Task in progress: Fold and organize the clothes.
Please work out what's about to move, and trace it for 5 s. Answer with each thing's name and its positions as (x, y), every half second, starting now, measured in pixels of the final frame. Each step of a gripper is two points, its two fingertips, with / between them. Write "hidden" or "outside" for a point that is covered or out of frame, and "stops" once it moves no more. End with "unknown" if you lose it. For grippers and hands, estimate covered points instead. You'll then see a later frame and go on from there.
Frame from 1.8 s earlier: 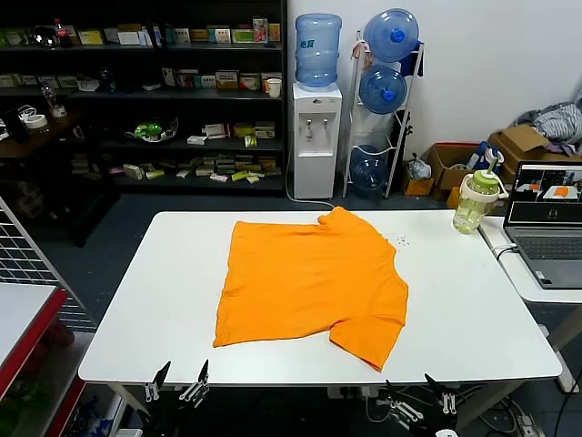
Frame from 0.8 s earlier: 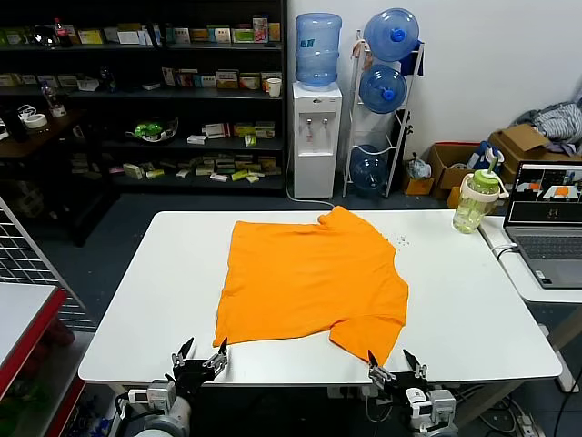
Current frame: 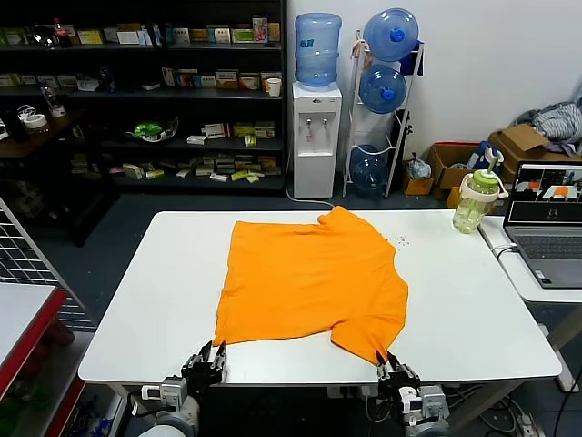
orange T-shirt: (315, 283) (316, 292) (318, 301) (318, 294) (317, 284) (316, 274) (316, 274) (316, 274) (316, 274) (316, 274) (313, 281)
robot's left gripper: (210, 340)/(224, 341) (215, 341)/(217, 341) (211, 348)/(213, 348) (218, 314)/(220, 314) (222, 281)/(223, 281) (211, 274)/(226, 275) (205, 308)/(237, 308) (207, 313)/(239, 312) (216, 312)/(236, 312) (225, 311)/(227, 311) (215, 311)/(216, 311)
robot's right gripper: (386, 353)/(379, 353) (394, 355)/(391, 355) (406, 364)/(402, 365) (404, 317)/(401, 317) (396, 275)/(394, 275) (402, 262)/(383, 263) (425, 294)/(393, 299) (419, 315)/(392, 321) (413, 319)/(404, 321) (413, 317)/(410, 318) (418, 323)/(416, 323)

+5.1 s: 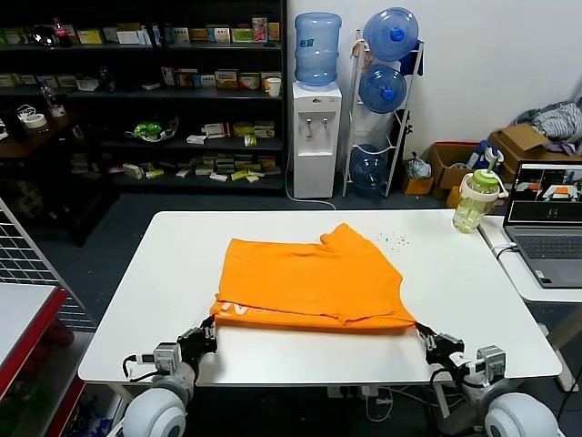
orange T-shirt: (312, 283) (315, 313) (315, 315) (315, 315) (315, 315) (315, 315) (315, 315) (315, 313) (315, 312) (316, 322) (318, 330)
robot's left gripper: (212, 313)/(214, 313) (210, 345)/(212, 345) (197, 339)/(218, 341) (203, 269)/(234, 269) (212, 249)/(239, 249) (219, 259)/(244, 259) (231, 260)/(240, 260) (234, 258)/(235, 258) (227, 259)/(229, 259) (224, 277)/(226, 277) (222, 303)/(230, 304)
robot's right gripper: (419, 329)/(416, 329) (432, 361)/(428, 362) (442, 327)/(418, 331) (407, 260)/(378, 260) (378, 242)/(351, 242) (370, 251)/(346, 251) (358, 254)/(348, 254) (355, 249)/(353, 249) (371, 252)/(369, 252) (390, 281)/(388, 281) (402, 303)/(392, 304)

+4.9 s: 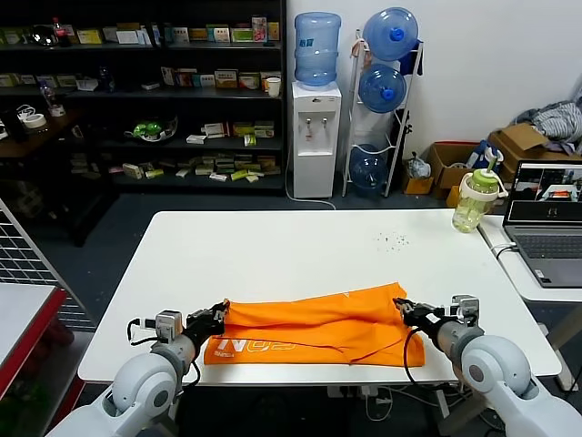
orange T-shirt: (318, 330) (318, 330) (317, 330) (315, 330) (294, 329) (221, 323) (187, 320) (198, 321) (213, 323) stops
robot's left gripper: (226, 300)/(230, 301) (209, 312)/(233, 315) (204, 326)/(234, 328) (214, 332)/(226, 332) (210, 321)/(212, 321) (134, 301)/(137, 301) (83, 285)/(86, 285) (185, 303)/(188, 303) (226, 306)/(233, 306) (217, 301)/(244, 302) (161, 310)/(192, 314)
robot's right gripper: (399, 301)/(393, 302) (413, 311)/(388, 313) (422, 318)/(389, 319) (424, 320)/(391, 321) (423, 317)/(390, 317) (416, 314)/(384, 314) (416, 318)/(384, 317) (420, 323)/(387, 322) (418, 325)/(385, 324) stops

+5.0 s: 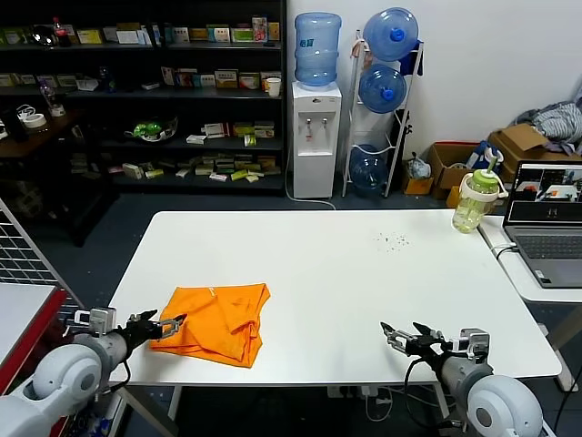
orange T-shirt: (211, 323) (211, 323) (211, 323) (211, 323) (204, 322) (166, 314) (127, 306) (145, 308) (253, 305) (277, 305) (300, 305)
robot's left gripper: (161, 310)/(192, 314) (150, 307)/(177, 309) (157, 307)/(182, 309) (166, 310)/(175, 311) (172, 311)/(174, 311) (158, 294)/(160, 294) (91, 284)/(93, 284) (132, 289)/(134, 289) (271, 287)/(273, 287) (337, 282)/(339, 281) (346, 274)/(358, 271)
robot's right gripper: (415, 326)/(382, 325) (416, 326)/(383, 326) (416, 327)/(384, 326) (415, 327)/(383, 326) (415, 327)/(382, 326) (413, 321)/(380, 320) (410, 316)/(378, 316) (413, 319)/(381, 319) (422, 329)/(388, 327) (421, 329)/(388, 327) (426, 316)/(393, 316)

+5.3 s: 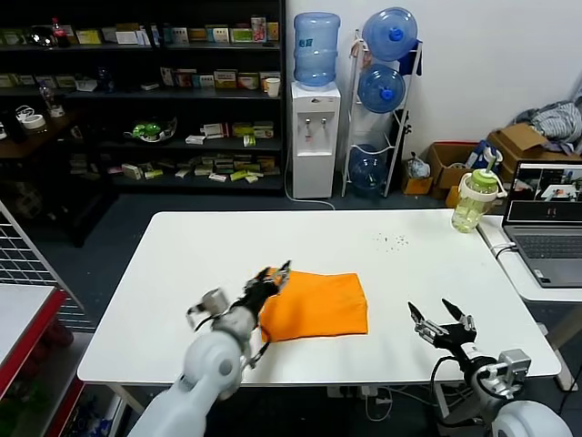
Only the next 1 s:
robot's left gripper: (287, 267)/(307, 260) (183, 276)/(215, 274) (162, 295)/(199, 299)
robot's right gripper: (441, 303)/(407, 305) (475, 299)/(435, 302) (487, 311)/(443, 313)

